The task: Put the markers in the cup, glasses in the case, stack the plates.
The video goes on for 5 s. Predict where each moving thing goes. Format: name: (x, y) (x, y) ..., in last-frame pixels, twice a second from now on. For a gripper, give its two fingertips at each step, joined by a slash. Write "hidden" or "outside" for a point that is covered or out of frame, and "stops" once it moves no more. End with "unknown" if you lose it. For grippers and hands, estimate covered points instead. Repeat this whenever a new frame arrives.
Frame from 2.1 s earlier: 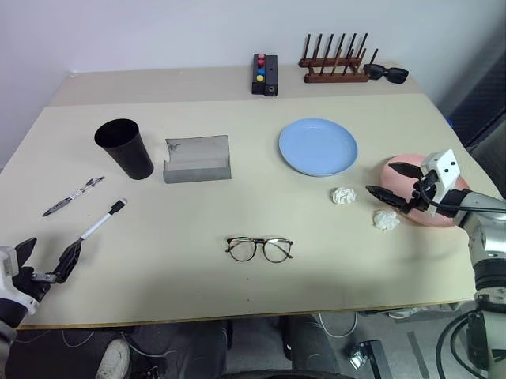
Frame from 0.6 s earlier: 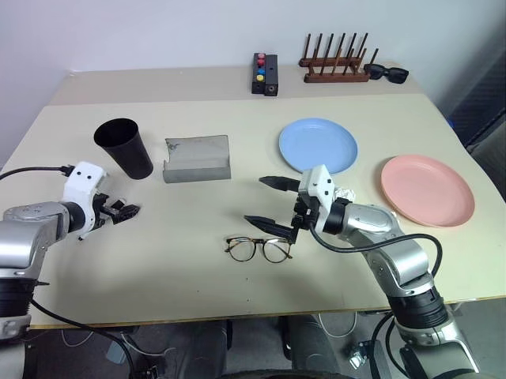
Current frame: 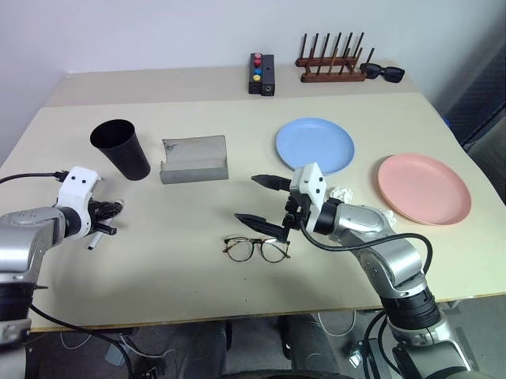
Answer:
white marker with black cap: (105, 225) (105, 176) (97, 125) (99, 107) hidden (126, 152) (126, 152) (126, 152) (126, 152) hidden hidden
clear and black pen: (74, 197) (74, 197) (74, 197) (74, 197) (74, 197) (67, 199) (67, 199) (67, 206) (29, 139) (45, 87) (100, 85)
left gripper: (119, 204)/(123, 208) (108, 151)/(113, 153) (87, 97)/(93, 97) (83, 83)/(101, 81) (79, 92)/(123, 89) (24, 140)/(67, 139) (36, 190)/(73, 197) (62, 204)/(79, 209) (28, 132)/(33, 132) (41, 83)/(47, 81) (95, 86)/(103, 84)
right gripper: (251, 178)/(234, 214) (241, 167)/(222, 204) (229, 154)/(208, 191) (225, 149)/(202, 185) (225, 149)/(202, 185) (222, 150)/(199, 186) (218, 152)/(196, 188) (217, 152)/(195, 188) (217, 151)/(195, 187) (218, 144)/(196, 181) (221, 135)/(197, 173)

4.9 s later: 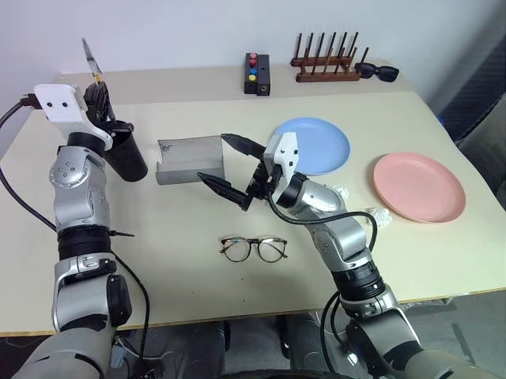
clear and black pen: (100, 81) (103, 99) hidden hidden (125, 148) stops
gray glasses case: (191, 161) (191, 161) (191, 161) (191, 161) (191, 161) (196, 168) (208, 185) (219, 202) stops
left gripper: (96, 84)/(103, 81) (92, 96)/(105, 94) (91, 107)/(121, 108) (125, 131)/(150, 140) (159, 155)/(180, 173) (180, 176)/(196, 194) (194, 201)/(204, 211) (205, 223)/(210, 227) (204, 223)/(208, 227) (207, 203)/(209, 225) (250, 214)/(248, 250)
right gripper: (221, 135)/(197, 173) (221, 136)/(197, 173) (222, 137)/(199, 175) (231, 139)/(209, 176) (240, 141)/(218, 178) (245, 144)/(224, 181) (248, 149)/(228, 186) (249, 156)/(231, 193) (261, 178)/(251, 216) (266, 186)/(258, 225) (282, 199)/(274, 238)

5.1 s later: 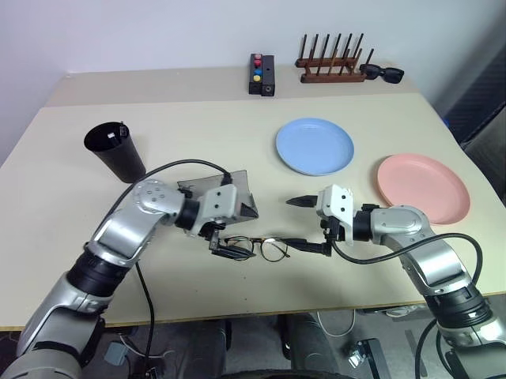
gray glasses case: (218, 201) (220, 201) (221, 201) (221, 201) (221, 201) (221, 201) (221, 201) (223, 203) (224, 209) (226, 215) (228, 220)
round-framed eyeglasses: (255, 249) (256, 249) (259, 249) (255, 237) (225, 192) (218, 198) (220, 208) (221, 208) (221, 209) hidden hidden
left gripper: (259, 216)/(256, 255) (264, 227)/(260, 256) (265, 238)/(262, 253) (260, 232)/(258, 236) (229, 189)/(228, 194) (222, 196)/(221, 200) (221, 189)/(222, 208) (218, 177)/(219, 188) (216, 183)/(215, 186) (224, 181)/(230, 194) (232, 178)/(244, 202)
right gripper: (285, 202)/(277, 240) (291, 204)/(282, 242) (294, 206)/(284, 242) (297, 205)/(289, 241) (305, 201)/(296, 238) (291, 201)/(281, 238) (291, 201)/(281, 238) (289, 195)/(278, 232) (288, 189)/(276, 226) (297, 175)/(283, 209) (306, 160)/(290, 192)

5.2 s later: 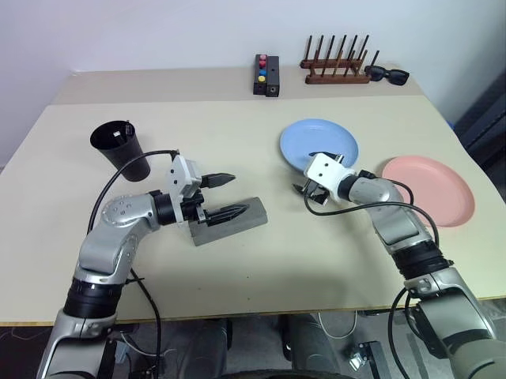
blue plate: (318, 147) (366, 147) (426, 148) (436, 181) (433, 190) stops
crumpled white paper ball: hidden hidden (344, 196) (344, 196) (345, 196) (361, 196) (385, 195) (410, 194) stops
crumpled white paper ball: hidden hidden (387, 221) (386, 220) (387, 221) (387, 221) (387, 221) (387, 221) (387, 221) (384, 207) (410, 182)
left gripper: (236, 177)/(250, 205) (242, 178)/(259, 205) (251, 175)/(268, 201) (259, 178)/(276, 204) (257, 181)/(275, 207) (258, 182)/(276, 208) (261, 184)/(279, 209) (265, 185)/(281, 210) (266, 189)/(281, 215) stops
right gripper: (309, 154)/(293, 185) (346, 166)/(338, 183) (396, 172)/(392, 182) (415, 178)/(402, 193) (375, 178)/(359, 198) (367, 179)/(349, 199) (400, 174)/(377, 192) (434, 168)/(404, 186) (397, 208)/(379, 227) (384, 205)/(377, 212) (412, 181)/(406, 184)

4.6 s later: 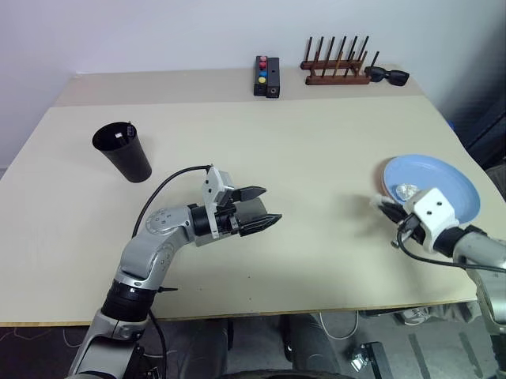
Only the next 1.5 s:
crumpled white paper ball: (383, 204) (417, 176) hidden hidden
left gripper: (266, 189)/(282, 216) (266, 189)/(281, 214) (188, 190)/(211, 208) (137, 195)/(166, 208)
right gripper: (383, 202)/(378, 206) (420, 175)/(414, 178) (372, 168)/(361, 180) (340, 164)/(327, 181)

